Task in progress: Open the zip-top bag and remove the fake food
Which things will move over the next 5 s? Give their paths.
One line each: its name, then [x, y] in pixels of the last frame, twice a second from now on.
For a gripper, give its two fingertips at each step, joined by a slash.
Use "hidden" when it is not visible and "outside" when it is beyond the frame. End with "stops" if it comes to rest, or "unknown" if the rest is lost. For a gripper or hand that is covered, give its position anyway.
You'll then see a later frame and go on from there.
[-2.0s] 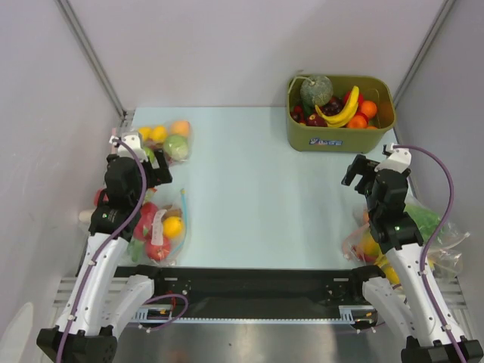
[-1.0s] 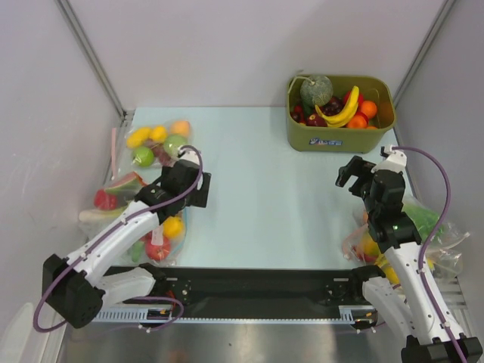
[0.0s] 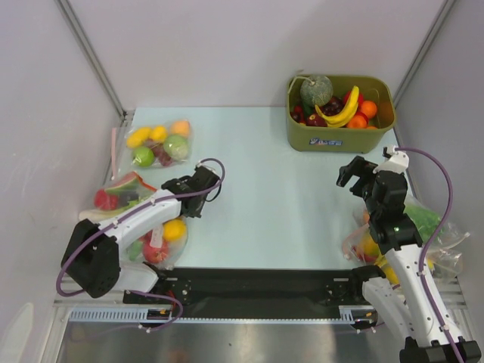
clear zip-top bag with blue seal: [159, 230] [174, 231] [219, 224] [241, 230] [239, 231] [239, 232] stops
yellow fake lemon: [174, 229] [185, 222] [226, 221] [243, 233] stops
red fake apple: [155, 250] [169, 247] [206, 236] [222, 237] [223, 243] [224, 245] stops
brown fake kiwi: hidden hidden [253, 211] [266, 232] [265, 227] stops
red and green fake dragon fruit: hidden [157, 227] hidden [259, 245] stops
small green fake vegetable: [135, 250] [150, 246] hidden hidden hidden hidden hidden hidden hidden hidden hidden
robot's left gripper: [188, 210]/[188, 210] [214, 203]/[214, 203] [251, 200]/[251, 200] [255, 210]/[255, 210] [254, 210]/[254, 210] [254, 211]/[254, 211] [255, 214]/[255, 214] [256, 216]/[256, 216] [258, 189]/[264, 210] [262, 187]/[269, 208] [267, 194]/[273, 211]
robot's right gripper: [342, 168]/[368, 176] [332, 171]/[358, 174] [295, 190]/[314, 177] [268, 211]/[281, 189] [281, 214]/[297, 192] [271, 220]/[282, 199] [269, 218]/[275, 202] [268, 212]/[268, 212] stops

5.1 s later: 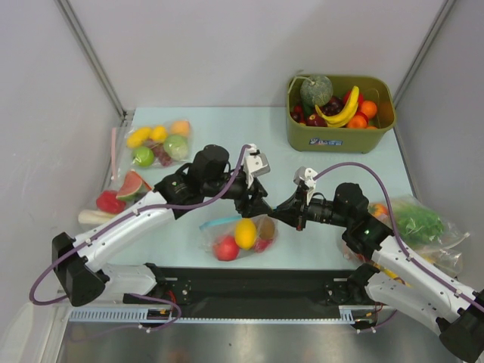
clear zip-top bag with blue seal: [239, 235] [240, 233] [240, 230] [258, 220] [273, 205] [285, 192] [286, 192] [286, 193] [285, 193] [284, 195] [277, 196]
yellow fake lemon: [245, 234] [246, 231] [247, 228] [262, 220] [275, 208] [285, 196] [285, 194] [282, 193] [279, 193] [278, 195] [270, 196]
red fake apple: [226, 248] [227, 246] [228, 244] [245, 238] [260, 229] [271, 216] [273, 216] [274, 216] [274, 219] [275, 221] [271, 221]
brown fake kiwi: [265, 228] [266, 227] [267, 225] [279, 212] [288, 199] [297, 187] [298, 185] [295, 185] [293, 186] [292, 186] [282, 184]
red and green fake dragon fruit: [259, 241] [259, 240] [259, 238] [274, 226] [282, 214] [291, 202] [292, 202] [292, 201] [291, 202] [289, 203] [278, 201]
robot's left gripper: [268, 196]/[273, 210] [272, 206]/[273, 208] [273, 205]/[273, 205] [269, 200]/[269, 200] [264, 200]/[264, 200] [262, 200]/[262, 200] [263, 201]/[263, 201] [266, 199]/[266, 199] [262, 189]/[276, 207] [278, 172]/[289, 182] [267, 178]/[267, 178]
robot's right gripper: [267, 213]/[267, 213] [268, 212]/[268, 212] [272, 205]/[272, 205] [287, 187]/[287, 187] [301, 171]/[301, 171] [312, 156]/[312, 156] [313, 158]/[329, 158] [296, 175]/[313, 177] [301, 181]/[301, 181] [301, 187]/[301, 187] [297, 186]/[297, 186]

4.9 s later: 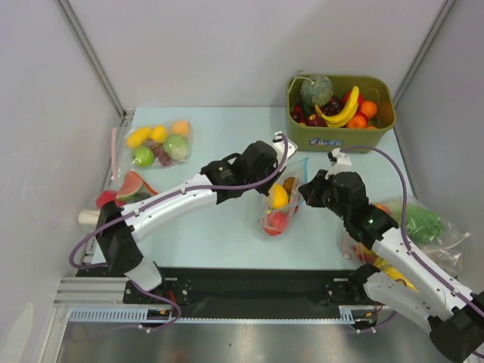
clear zip-top bag with blue seal: [282, 197] [266, 194] [268, 200] [266, 199] stops
yellow fake lemon: [278, 197] [255, 195] [258, 201] [259, 201] [258, 201] [257, 200] [256, 202] [257, 202] [258, 202] [266, 199] [291, 181]
red fake apple: [275, 222] [263, 219] [269, 222] stops
brown fake kiwi: [291, 187] [264, 180] [270, 185] [268, 185] hidden hidden hidden hidden hidden hidden hidden
red and green fake dragon fruit: [288, 204] [258, 195] [261, 194] [262, 194] hidden hidden hidden hidden hidden hidden [261, 196]
robot's left gripper: [273, 180]/[273, 180] [250, 170]/[250, 170] [246, 187]/[246, 187] stops
robot's right gripper: [300, 187]/[300, 187] [292, 174]/[292, 174] [303, 182]/[304, 182] [271, 179]/[286, 169] [253, 191]/[264, 179] [249, 199]/[262, 185] [246, 205]/[258, 191] [246, 209]/[258, 194] [250, 212]/[261, 198] [256, 203]/[268, 189] [285, 190]/[302, 177]

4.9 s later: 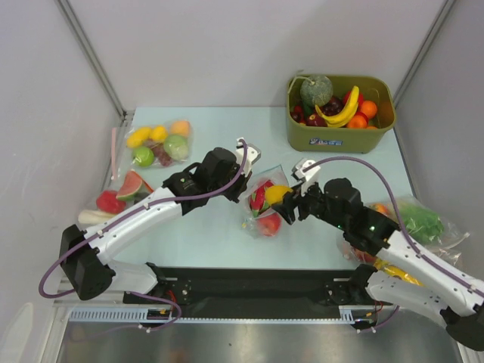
yellow fake lemon: [278, 195] [341, 123] [368, 93] [374, 95] [376, 110] [376, 117] stops
red fake apple: [268, 223] [268, 223] [268, 222] [268, 222] [268, 222] [268, 222] [269, 223] [269, 223] [272, 223] [275, 222] [278, 219]
robot's left gripper: [246, 187]/[246, 187] [246, 188]/[246, 188] [246, 188]/[246, 188] [246, 187]/[246, 187] [246, 188]/[246, 188] [247, 188]/[247, 188] [247, 188]/[247, 188] [247, 189]/[247, 189] [250, 191]/[250, 191] [251, 193]/[251, 193] [253, 194]/[253, 194]
robot's right gripper: [274, 203]/[288, 189] [337, 126]/[357, 124] [367, 81]/[384, 85] [362, 93]/[386, 100] [358, 95]/[384, 101] [289, 140]/[311, 135] [251, 183]/[266, 176] [257, 189]/[273, 185] [265, 193]/[282, 189] [271, 202]/[289, 199] [273, 199]/[291, 197]

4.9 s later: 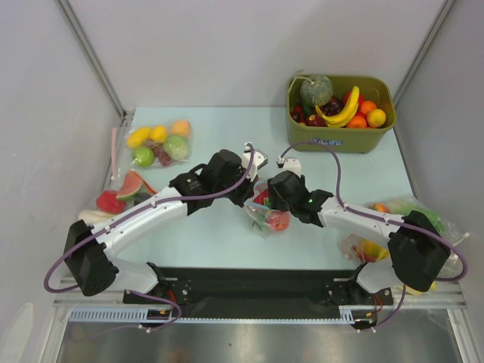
clear zip-top bag with blue seal: [268, 206] [268, 203] [268, 200] [269, 202] [266, 200] [260, 199] [262, 200] [265, 202] [265, 203] stops
red fake apple: [278, 219] [278, 216] [278, 216] [280, 213] [277, 207] [271, 203] [272, 209] [274, 213] [274, 215] [273, 218] [272, 220]
robot's right gripper: [273, 199]/[291, 197] [282, 193]/[287, 192] [282, 185]/[290, 183] [269, 188]/[289, 181] [258, 189]/[277, 179] [257, 182]/[263, 179] [276, 188]/[276, 188] [282, 192]/[284, 190] [266, 194]/[273, 190] [261, 211]/[276, 203] [263, 217]/[280, 209]

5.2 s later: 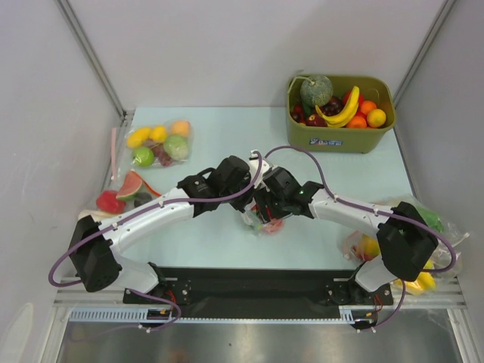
clear zip-top bag with blue seal: [264, 207] [258, 209] [263, 214] [268, 217] [268, 215] [269, 213] stops
red fake apple: [271, 221] [265, 223] [274, 219] [284, 213] [286, 200] [292, 196] [324, 154] [354, 104] [365, 106] [374, 121] [374, 121]
red and green fake dragon fruit: [259, 207] hidden [265, 215] [268, 212] [267, 210] stops
small green fake vegetable: [257, 225] [248, 224] [251, 231] [252, 235] stops
robot's right gripper: [262, 218]/[278, 211] [253, 222]/[271, 217] [262, 221]/[282, 217] [274, 207]/[294, 205] [272, 188]/[294, 187] [280, 189]/[302, 187] [320, 145]/[341, 149] [353, 91]/[372, 99] [361, 95]/[380, 103] [363, 92]/[388, 101] [334, 94]/[361, 99]

